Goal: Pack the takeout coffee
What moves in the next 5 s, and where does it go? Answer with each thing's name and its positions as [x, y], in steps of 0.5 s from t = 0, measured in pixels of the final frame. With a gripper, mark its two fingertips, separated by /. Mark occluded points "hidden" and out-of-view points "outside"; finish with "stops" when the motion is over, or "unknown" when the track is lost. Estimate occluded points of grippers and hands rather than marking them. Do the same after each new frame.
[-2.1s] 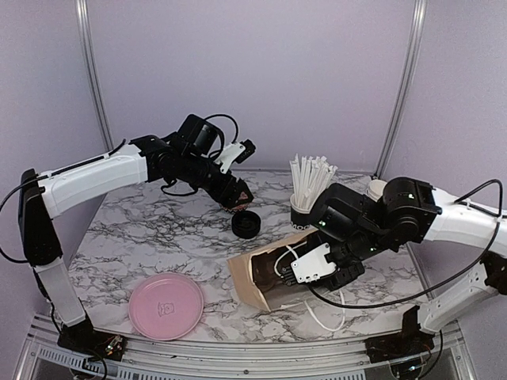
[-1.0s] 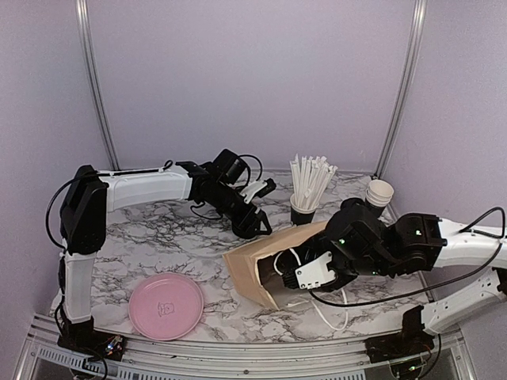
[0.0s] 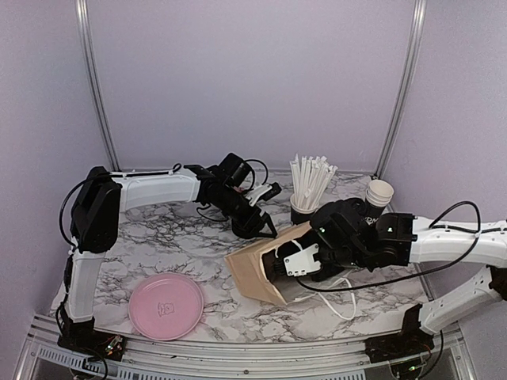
brown paper bag: [283, 263] [283, 260] [283, 258] [282, 262] [279, 264] [275, 261] [274, 258] [273, 254] [273, 252] [279, 253] [286, 250]
robot's left gripper: [263, 227]/[275, 236] [263, 227]/[275, 236] [265, 228]/[276, 237] [271, 240]/[279, 247] [264, 228]/[275, 238] [240, 189]/[256, 199] [225, 174]/[244, 185] [218, 165]/[236, 177] [211, 164]/[231, 177] [205, 148]/[225, 162] [221, 161]/[237, 177]
robot's right gripper: [306, 264]/[300, 237] [303, 263]/[297, 236] [298, 262]/[291, 236] [298, 270]/[288, 244] [295, 275]/[283, 251] [292, 271]/[280, 248] [284, 276]/[272, 254] [280, 276]/[269, 254] [280, 275]/[271, 252] [283, 275]/[275, 251] [287, 271]/[278, 245]

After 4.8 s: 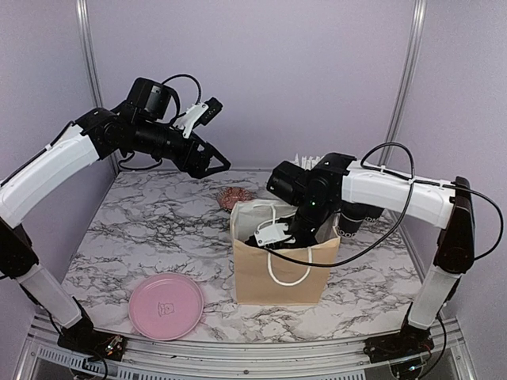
brown paper bag: [284, 253] [288, 245] [293, 238] [291, 232] [287, 228] [287, 226] [287, 226] [287, 226] [287, 226] [289, 227] [298, 238]
robot's left gripper: [211, 152]/[229, 167] [233, 165]/[248, 183] [251, 171]/[263, 187] [257, 174]/[269, 189] [273, 180]/[287, 196] [262, 154]/[282, 174] [271, 163]/[292, 178] [264, 166]/[274, 171] [270, 173]/[274, 176] [274, 180]/[276, 182] [291, 209]/[292, 209]
robot's right gripper: [289, 277]/[279, 252] [288, 268]/[277, 241] [293, 254]/[279, 225] [296, 239]/[282, 209] [300, 194]/[289, 162] [334, 156]/[332, 131] [340, 161]/[341, 137] [339, 164]/[339, 140] [338, 162]/[339, 139] [338, 162]/[340, 138] [342, 166]/[346, 144]

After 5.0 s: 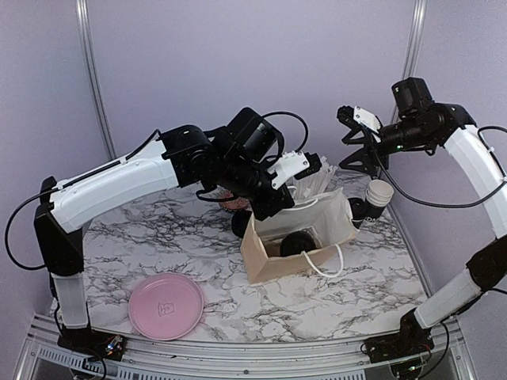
brown paper bag: [298, 237] [309, 286] [303, 276] [297, 256] [298, 260] [299, 265] [299, 268] [298, 265] [298, 264] [305, 269] [311, 274]
black lidded coffee cup: [296, 247] [303, 278] [301, 272] [296, 261] [296, 262] [296, 263] [296, 263] [294, 260] [295, 259] [300, 265] [298, 271]
robot's left gripper: [291, 205]/[291, 205] [303, 269]/[303, 269] [300, 260]/[300, 261] [297, 237]/[297, 238] [300, 241]/[300, 242] [302, 243]/[302, 243] [304, 245]/[304, 245] [303, 244]/[303, 244] [303, 251]/[303, 251] [307, 244]/[307, 244] [299, 241]/[309, 250]
robot's right gripper: [341, 165]/[344, 142] [355, 176]/[361, 158] [357, 166]/[359, 148] [344, 218]/[336, 198] [330, 273]/[324, 265] [325, 281]/[308, 260] [321, 284]/[302, 262] [323, 282]/[299, 256] [318, 277]/[298, 257] [317, 280]/[302, 261] [321, 288]/[303, 267]

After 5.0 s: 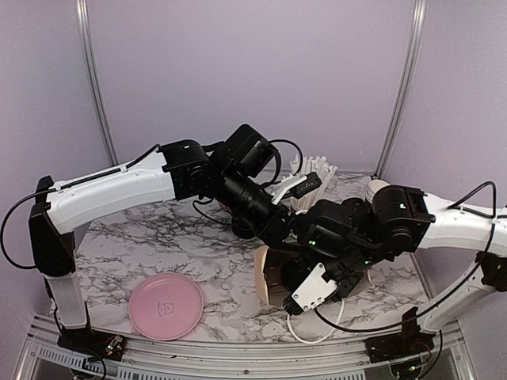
brown paper bag: [311, 274] [311, 271] [311, 264] [311, 255] [311, 253] [309, 252] [305, 248] [302, 242] [299, 233] [290, 228] [282, 226]
black lidded coffee cup: [298, 272] [303, 268] [303, 261] [303, 256] [305, 254] [306, 255] hidden hidden hidden hidden hidden
robot's left gripper: [298, 240]/[309, 250] [290, 214]/[305, 233] [261, 167]/[279, 179] [281, 219]/[296, 226] [297, 224]/[308, 231] [298, 227]/[308, 233] [298, 228]/[308, 234] [295, 227]/[304, 233] [291, 226]/[300, 231] [277, 216]/[289, 221] [236, 184]/[252, 189]
robot's right gripper: [321, 289]/[303, 267] [320, 285]/[304, 264] [318, 282]/[305, 261] [319, 274]/[309, 253] [315, 270]/[305, 242] [312, 271]/[304, 241] [306, 261]/[301, 240] [306, 270]/[299, 238] [298, 265]/[294, 239] [285, 257]/[277, 230] [283, 246]/[272, 223]

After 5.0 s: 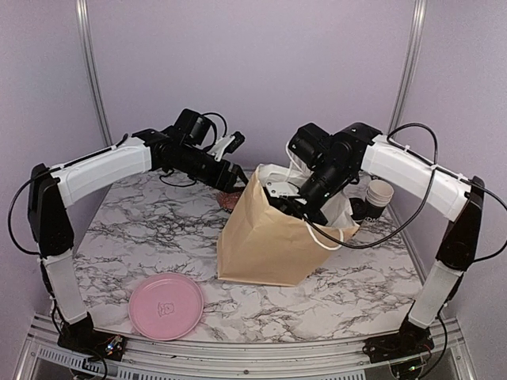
brown paper bag: [282, 226] [283, 230] [276, 243] stops
black lidded coffee cup: hidden hidden [272, 239] [275, 196] [276, 173] [276, 165] [274, 166] [268, 161] [231, 121] [170, 190] [175, 225]
robot's left gripper: [233, 183]/[250, 188] [225, 148]/[244, 154] [239, 172]/[257, 176] [227, 168]/[249, 172] [206, 102]/[232, 115] [246, 127]/[271, 153] [251, 136]/[271, 159] [253, 142]/[270, 162] [201, 97]/[223, 114] [156, 171]/[178, 180] [162, 205]/[183, 212]
robot's right gripper: [283, 247]/[272, 224] [275, 249]/[269, 229] [276, 248]/[268, 228] [279, 220]/[268, 197] [286, 157]/[277, 138] [282, 158]/[273, 139] [276, 170]/[266, 148] [276, 172]/[267, 149] [307, 140]/[295, 108] [319, 162]/[325, 137] [347, 186]/[358, 168]

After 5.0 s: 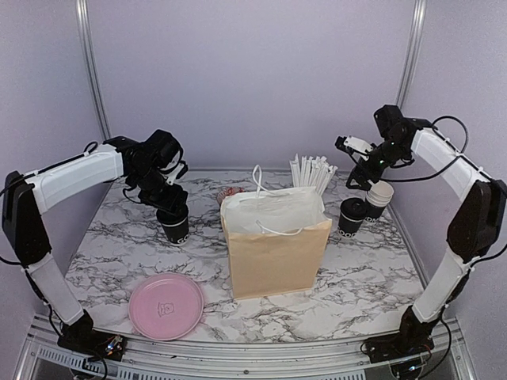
black lidded coffee cup: [175, 225] [179, 233] [185, 232] stops
robot's left gripper: [162, 205]/[183, 212] [165, 214]/[189, 223] [161, 192]/[189, 201] [159, 185]/[187, 194] [159, 185]/[187, 194] [159, 188]/[187, 197] stops
robot's right gripper: [347, 186]/[358, 168] [349, 200]/[358, 181] [349, 208]/[357, 190] [350, 210]/[357, 194] [340, 205]/[347, 189] [330, 196]/[336, 180] [329, 194]/[335, 176] [359, 211]/[362, 194] [354, 215]/[357, 197] [354, 214]/[357, 195] [353, 216]/[356, 200]

